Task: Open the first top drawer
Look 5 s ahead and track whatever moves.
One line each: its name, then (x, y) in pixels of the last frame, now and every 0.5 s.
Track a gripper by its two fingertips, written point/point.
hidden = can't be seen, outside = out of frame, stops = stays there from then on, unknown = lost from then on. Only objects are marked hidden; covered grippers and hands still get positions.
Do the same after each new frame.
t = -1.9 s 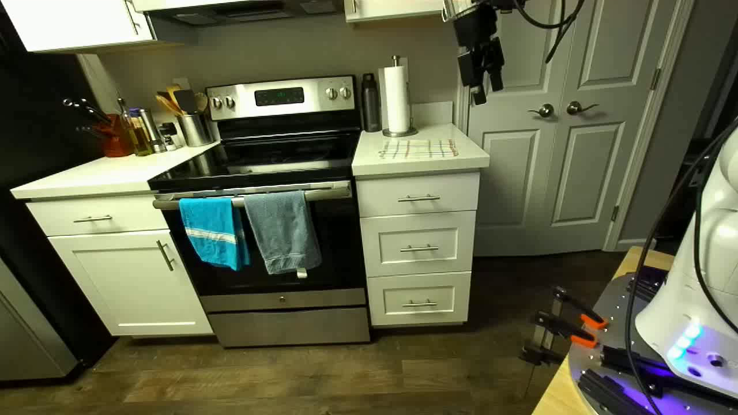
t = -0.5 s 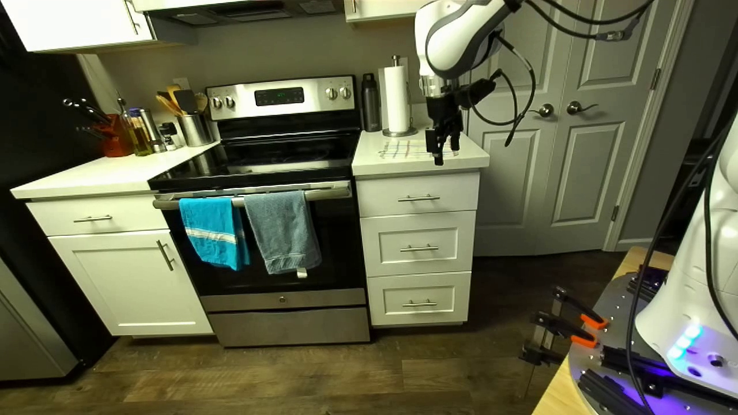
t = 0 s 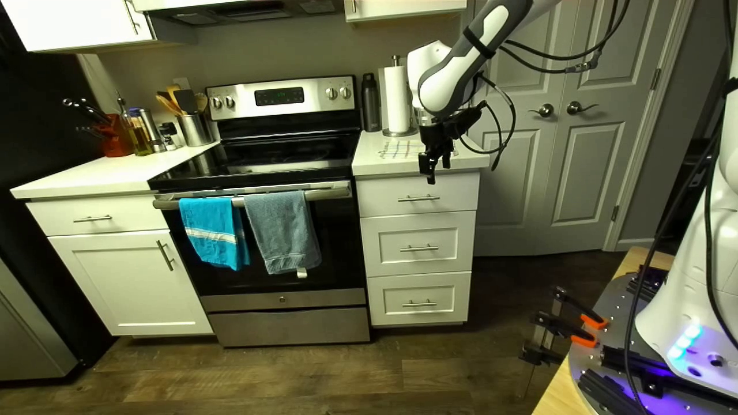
gripper: (447, 168)/(432, 183) (446, 169)/(432, 183) (447, 167)/(434, 183) (454, 155)/(449, 175) (446, 154)/(448, 174) (428, 159)/(433, 179) (425, 169)/(431, 188) (424, 169)/(430, 187) (423, 172)/(429, 190) (418, 183)/(424, 200) (415, 197)/(421, 213)

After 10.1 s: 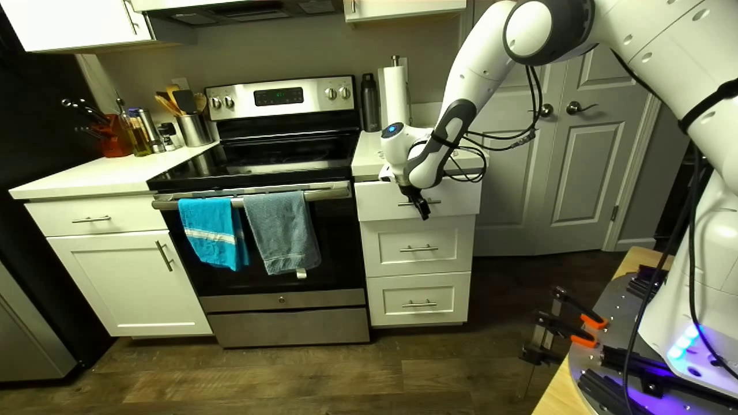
white drawer with metal bar handle: (417, 198) (417, 198) (418, 199) (419, 201) (420, 202) (420, 202) (421, 204) (423, 210) (426, 219) (430, 229) (430, 231)
gripper: (414, 204)/(425, 218) (414, 204)/(426, 218) (414, 204)/(427, 218) (415, 208)/(429, 222) (415, 207)/(429, 221) (415, 207)/(429, 221) (415, 210)/(429, 224) (417, 220)/(432, 235) (419, 234)/(436, 251) (422, 254)/(448, 273) (422, 255)/(449, 273)

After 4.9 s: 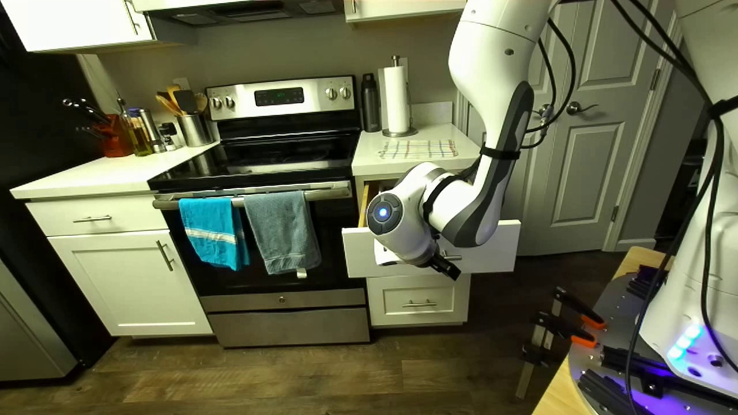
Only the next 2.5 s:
gripper: (422, 255)/(449, 273) (422, 255)/(449, 273) (422, 252)/(450, 269) (391, 254)/(424, 274) (375, 244)/(402, 275) (389, 230)/(407, 263)

